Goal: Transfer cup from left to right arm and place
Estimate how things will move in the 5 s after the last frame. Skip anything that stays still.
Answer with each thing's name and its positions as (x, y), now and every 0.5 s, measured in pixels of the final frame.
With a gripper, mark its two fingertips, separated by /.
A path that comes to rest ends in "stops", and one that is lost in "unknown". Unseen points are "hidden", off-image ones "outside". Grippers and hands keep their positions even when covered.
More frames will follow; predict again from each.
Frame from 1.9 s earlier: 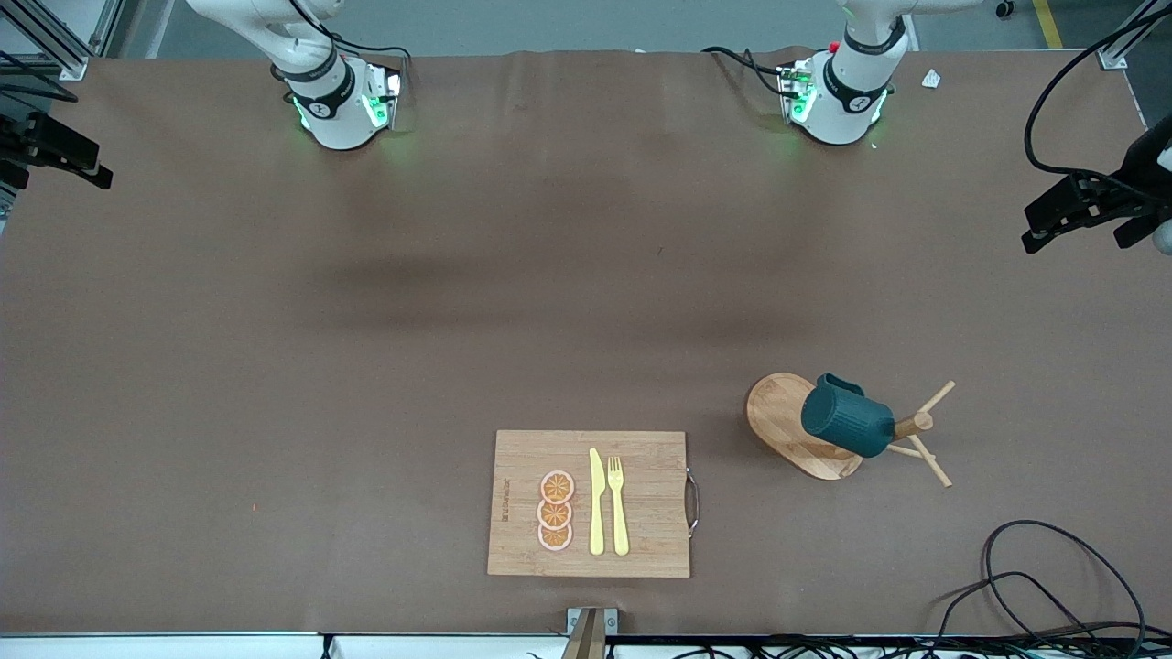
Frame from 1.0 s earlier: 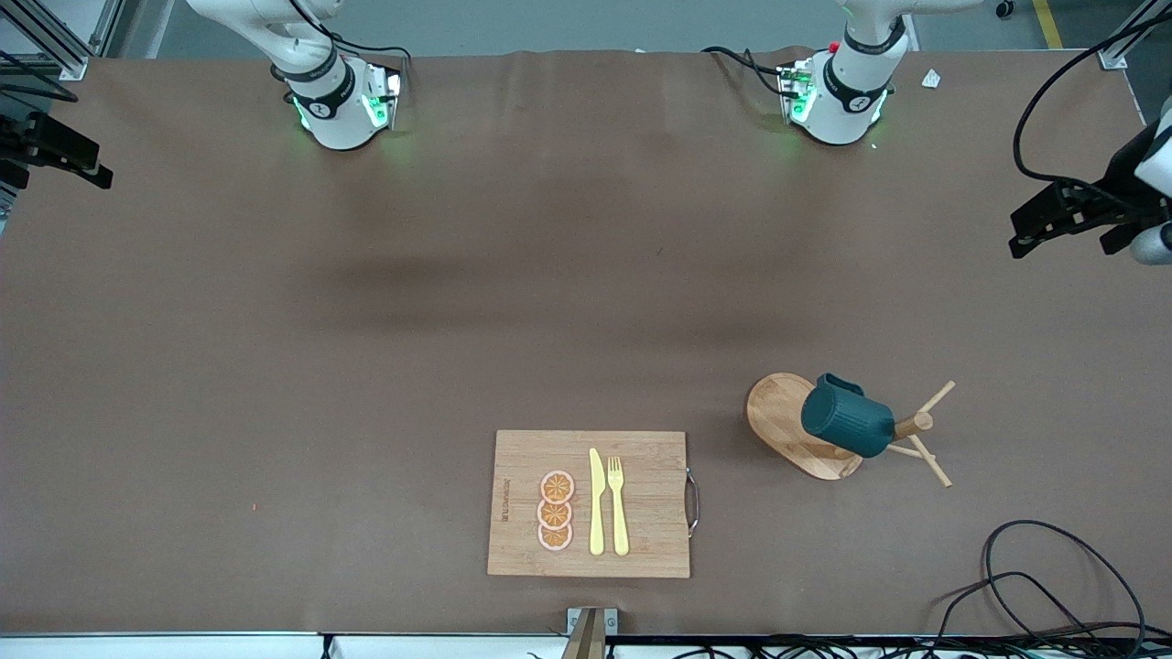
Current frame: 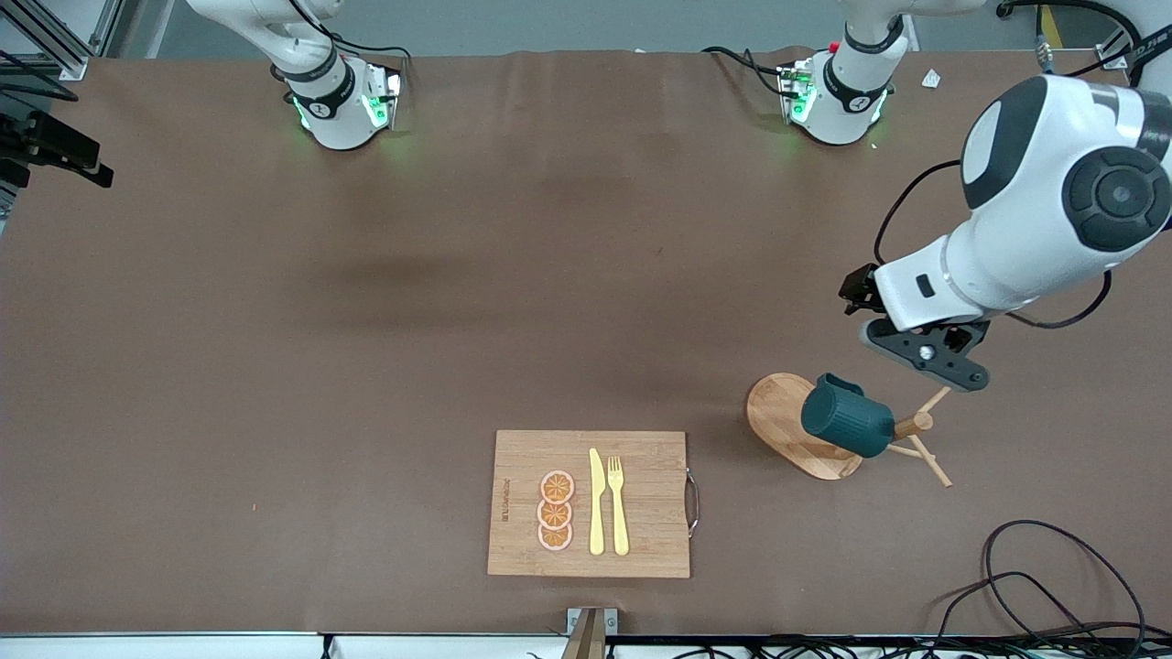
dark teal cup: (848, 416) (848, 416) (848, 416) (848, 416) (848, 416) (847, 416) (845, 416) (833, 407) (806, 394) (745, 366) (665, 329)
robot's left gripper: (851, 309)/(915, 340) (843, 321)/(874, 380) (853, 372)/(855, 433) (854, 386)/(848, 444) (851, 389)/(845, 447) (844, 396)/(839, 447) (845, 399)/(840, 450) (832, 391)/(827, 442) (815, 367)/(806, 419) (748, 343)/(726, 389) (655, 296)/(629, 334)

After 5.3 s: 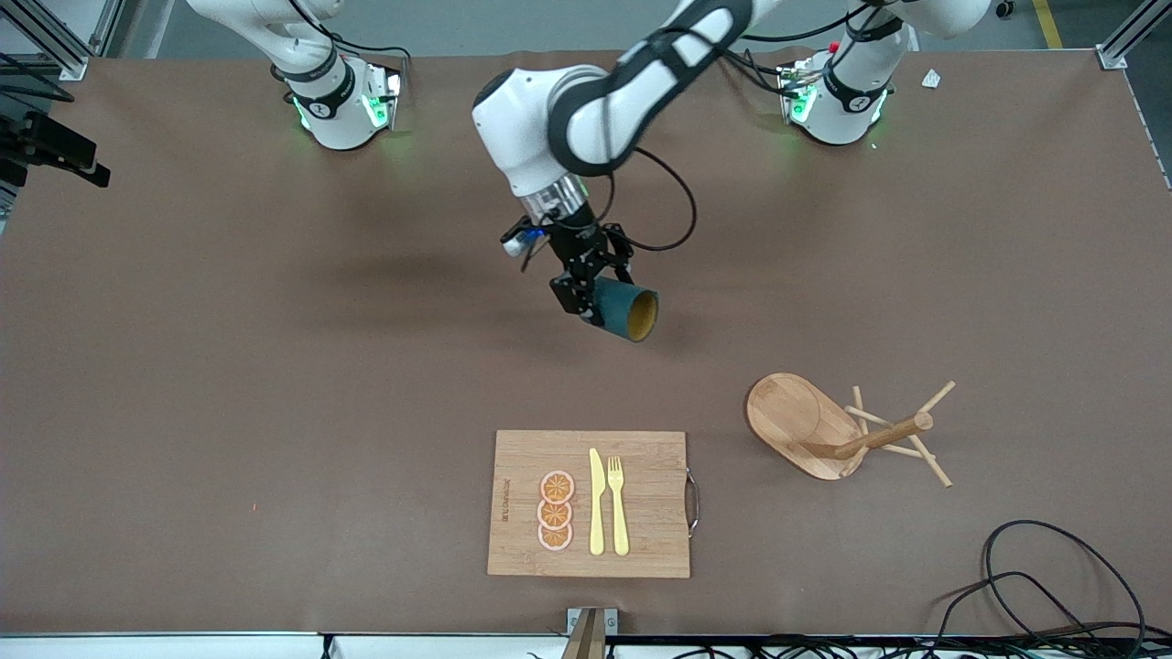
dark teal cup: (623, 309) (608, 303) (593, 283) (592, 280) (587, 279) (582, 273) (576, 265) (571, 264) (566, 265) stops
robot's left gripper: (627, 289)/(599, 322) (614, 289)/(584, 313) (601, 270)/(568, 289) (601, 269)/(568, 288) (598, 268)/(565, 287) (595, 268)/(563, 286) (594, 263)/(557, 283) (584, 256)/(547, 276) (573, 242)/(535, 261) (568, 218)/(531, 239) (602, 230)/(575, 260)
robot's right gripper: (27, 179)/(105, 179) (26, 179)/(104, 179) (25, 178)/(103, 179) (25, 178)/(102, 179) (21, 178)/(98, 179) (2, 176)/(79, 181) (9, 187)/(85, 191) (43, 249)/(114, 253) (84, 276)/(151, 285) (166, 274)/(223, 297) (267, 269)/(316, 304)

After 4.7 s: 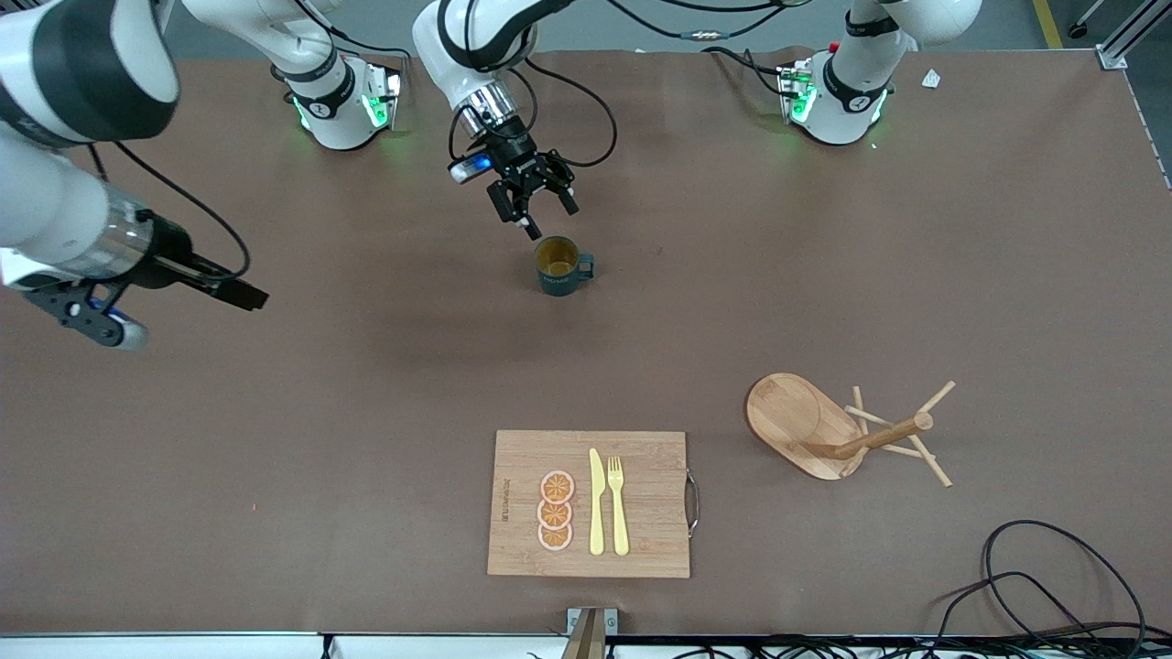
dark teal cup: (560, 265) (560, 265) (560, 265) (560, 265) (560, 265) (560, 265) (560, 265) (560, 266) (560, 270) (538, 283) (516, 295)
robot's left gripper: (573, 214)/(540, 238) (627, 250)/(608, 286) (713, 315)/(726, 365) (808, 352)/(855, 406) (891, 360)/(959, 408) (933, 320)/(1014, 338) (990, 288)/(1070, 296) (961, 271)/(1043, 281) (980, 245)/(1062, 252) (987, 240)/(1069, 246) (987, 235)/(1069, 242)
robot's right gripper: (209, 270)/(263, 300) (297, 268)/(343, 305) (348, 270)/(387, 310) (459, 245)/(478, 292) (526, 224)/(526, 273) (552, 223)/(549, 268) (554, 219)/(551, 263) (561, 227)/(559, 262) (564, 251)/(563, 253) (554, 252)/(554, 254) (513, 278)/(514, 280)

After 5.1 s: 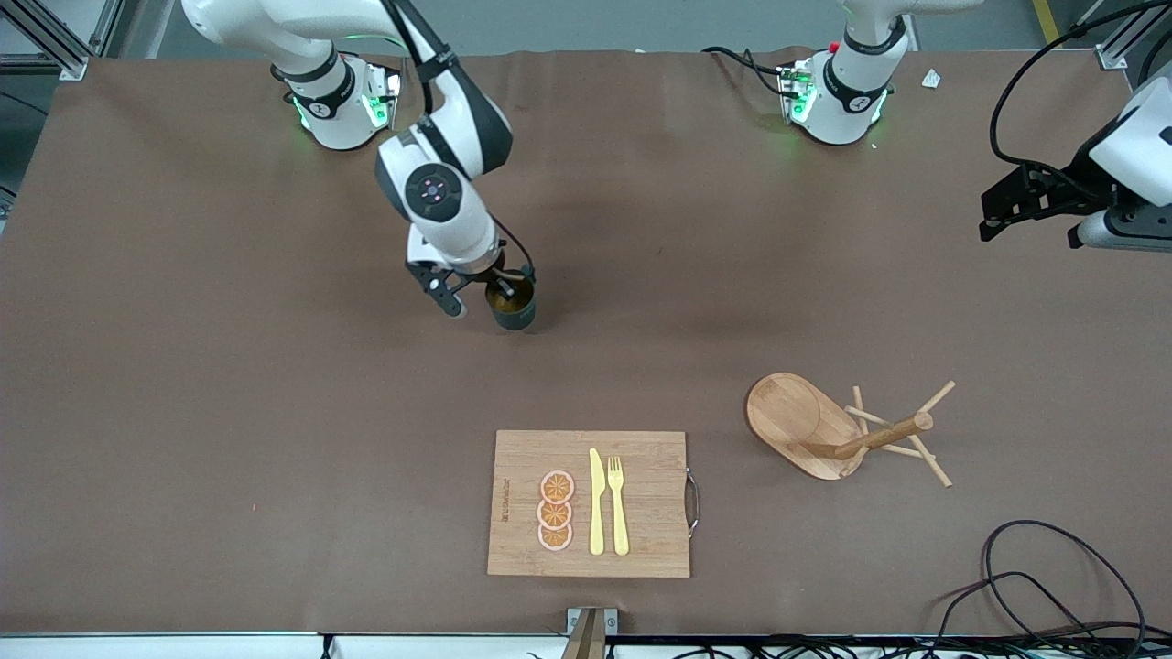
dark teal cup: (511, 298) (441, 302) (370, 307) (300, 314) (266, 317) stops
robot's right gripper: (498, 284)/(500, 286) (436, 299)/(439, 300) (342, 313)/(345, 312) (261, 326)/(263, 324) (240, 340)/(241, 338) (245, 337)/(246, 335) (244, 339)/(249, 332) (223, 342)/(252, 307) (187, 319)/(238, 291) (150, 274)/(215, 261) (65, 252)/(136, 248)

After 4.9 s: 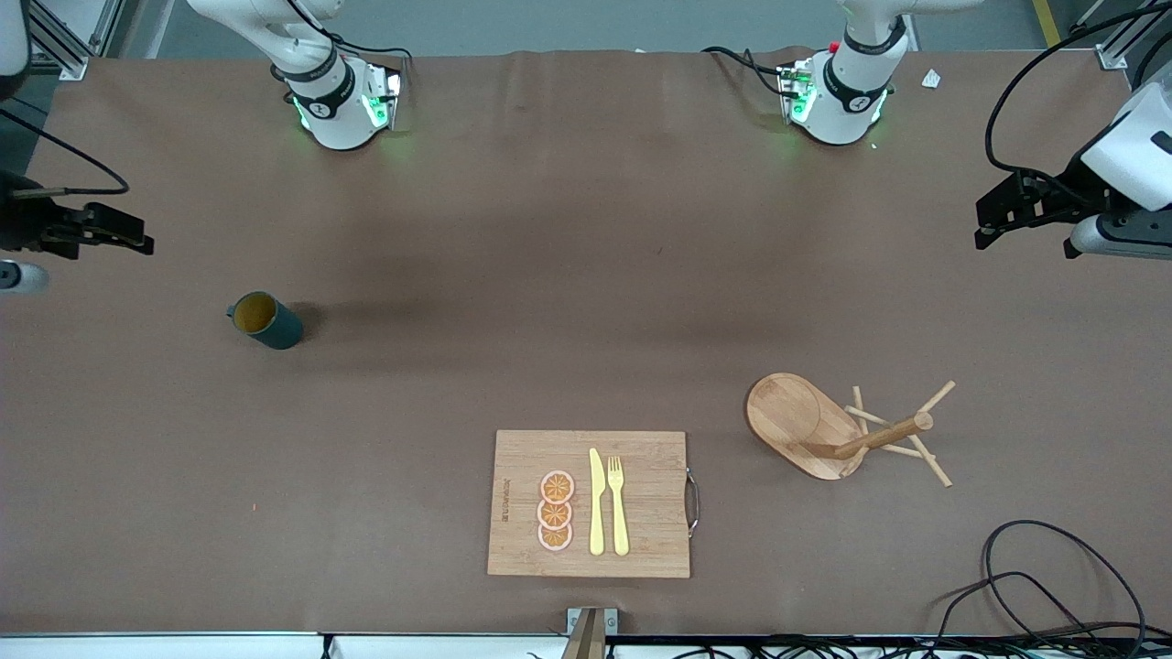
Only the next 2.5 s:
robot's right gripper: (79, 252)/(148, 248) (53, 266)/(125, 263) (60, 238)/(130, 238) (57, 207)/(128, 207) (44, 190)/(118, 190) (37, 198)/(112, 197)

